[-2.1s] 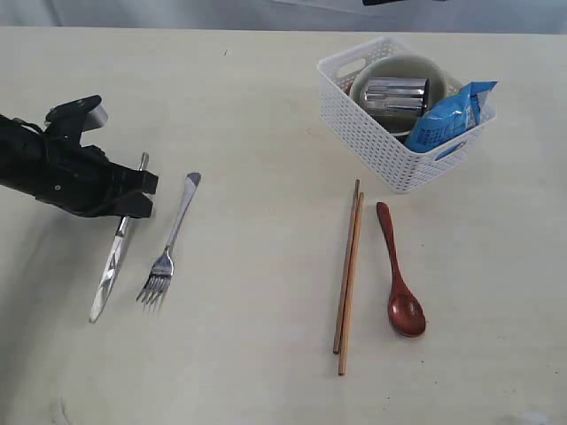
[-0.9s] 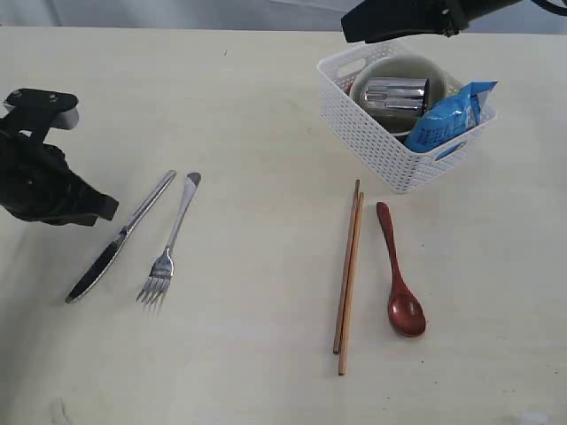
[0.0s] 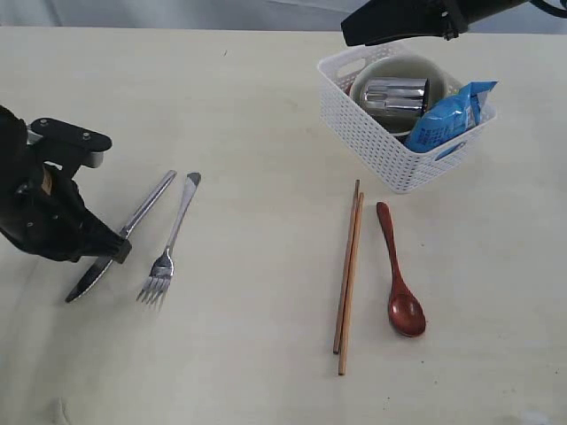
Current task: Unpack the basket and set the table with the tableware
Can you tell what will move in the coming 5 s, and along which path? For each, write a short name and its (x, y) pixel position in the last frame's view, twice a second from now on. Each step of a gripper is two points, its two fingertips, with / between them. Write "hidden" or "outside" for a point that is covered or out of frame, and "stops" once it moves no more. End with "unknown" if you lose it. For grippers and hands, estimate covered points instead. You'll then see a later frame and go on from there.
steel cup: (395, 97) (395, 97) (395, 97) (395, 97) (395, 97) (395, 97) (394, 96) (392, 96) (391, 96) (421, 30) (247, 56)
robot's left gripper: (38, 242)/(39, 243) (36, 250)/(36, 250) (54, 267)/(54, 267) (71, 267)/(71, 267) (105, 112)/(105, 112) (129, 80)/(129, 80) (126, 85)/(127, 85) (126, 85)/(127, 85) (126, 86)/(126, 86) (120, 93)/(120, 93) outside
robot's right gripper: (343, 33)/(361, 34) (343, 32)/(361, 34) (343, 31)/(361, 33) (342, 30)/(361, 33) outside (395, 44)/(423, 54) (404, 65)/(436, 77) (395, 80)/(426, 93) (396, 85)/(413, 93) (403, 5)/(407, 7) (222, 57)/(226, 55)

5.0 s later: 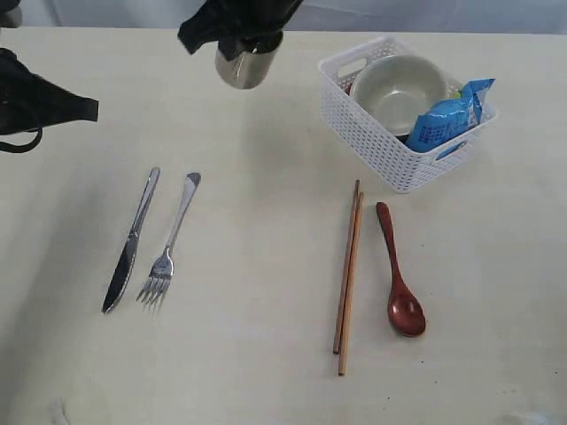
steel cup: (247, 56) (199, 103) (192, 112) (184, 117) (176, 119) stops
pale ceramic bowl: (400, 95) (400, 95) (400, 95) hidden (400, 95) (400, 95) (400, 95) (399, 89) (387, 62) (346, 43) (267, 237)
robot's right gripper: (222, 57)/(226, 55) (177, 106)/(180, 104) (171, 118)/(173, 115) (159, 134)/(183, 113) (145, 70)/(176, 44) outside (437, 37)/(480, 29) (413, 81)/(441, 76) (433, 25)/(437, 25) (378, 26)/(381, 26) (293, 207)/(296, 206)

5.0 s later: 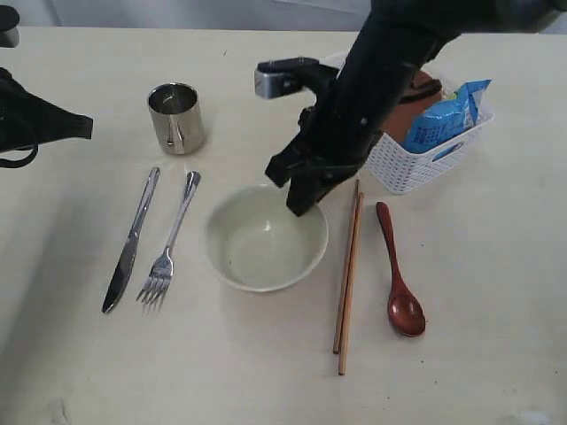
pale ceramic bowl: (267, 237) (245, 242) (251, 251) (253, 251) stops
blue chip bag: (445, 120) (445, 120) (445, 120) (445, 120) (445, 120) (441, 121) (433, 106) (427, 59) (391, 38) (267, 110) (265, 129)
robot's right gripper: (293, 207)/(296, 206) (274, 214)/(277, 213) (279, 226)/(282, 224) (295, 224)/(321, 206) (433, 98)/(490, 86) (429, 92)/(480, 97) (429, 97)/(467, 102) (448, 96)/(448, 96) outside (269, 72)/(269, 72) (245, 49)/(281, 42)

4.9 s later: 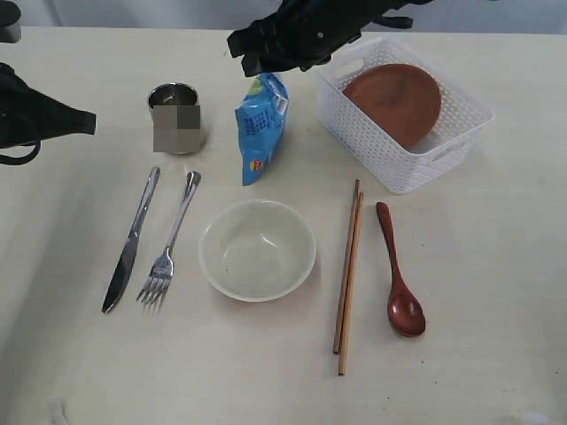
blue chip bag: (261, 126) (279, 141) (296, 156) (307, 166) stops
brown round plate: (392, 106) (392, 106) (392, 106) (392, 106) (392, 106) (391, 107) (389, 107) (374, 94) (316, 44) (263, 80) (250, 95)
robot's right gripper: (243, 67)/(278, 62) outside (358, 33)/(393, 37) (383, 62)/(421, 62) (406, 104)/(447, 106) (411, 97)/(452, 103) (407, 109)/(435, 114) (423, 80)/(436, 82) outside (289, 63)/(299, 67) (283, 81)/(292, 85)

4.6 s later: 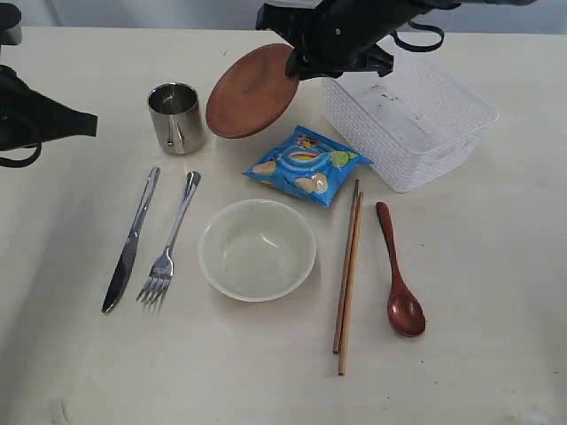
steel cup: (176, 119) (173, 118) (170, 118) (164, 118) (156, 118) stops
brown round plate: (252, 91) (249, 96) (245, 102) (239, 107) (234, 112) (240, 117) (254, 120) (248, 123) stops
robot's right gripper: (288, 68)/(298, 72) (283, 85)/(291, 90) (282, 95)/(290, 100) (279, 94)/(287, 100) (274, 100)/(282, 107) (277, 113)/(285, 119) (293, 114)/(303, 122) (288, 99)/(313, 115) (310, 104)/(349, 93) (309, 173)/(333, 150) (321, 181)/(322, 179)

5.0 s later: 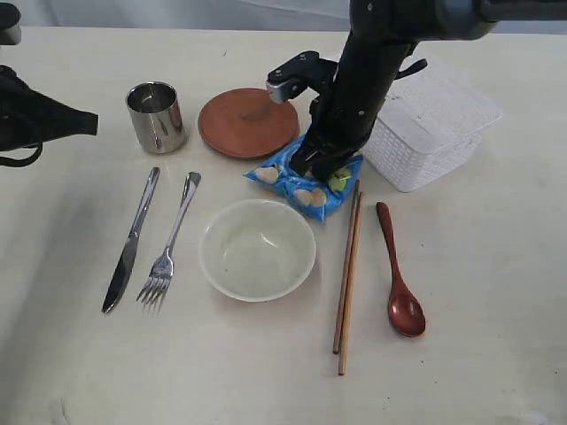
blue chip bag: (307, 175) (279, 117) (258, 96) (251, 118) (252, 117) (254, 121) (267, 120) (277, 117) (269, 118) stops
brown round plate: (248, 123) (248, 123) (248, 123) (248, 123) (248, 123) (248, 124) (254, 120) (259, 117) (256, 121) stops
white plastic basket: (411, 113) (411, 113) (411, 113) (411, 113) (411, 113) (412, 113) (420, 112) (429, 111) stops
robot's right gripper: (321, 181)/(322, 179) (311, 105)/(312, 104) (256, 100)/(257, 100) (242, 115)/(271, 103) (247, 82)/(247, 82) (252, 118)/(252, 118) (272, 123)/(272, 123) (313, 142)/(313, 142) (288, 104)/(288, 104) (210, 125)/(210, 125) (209, 136)/(219, 129)

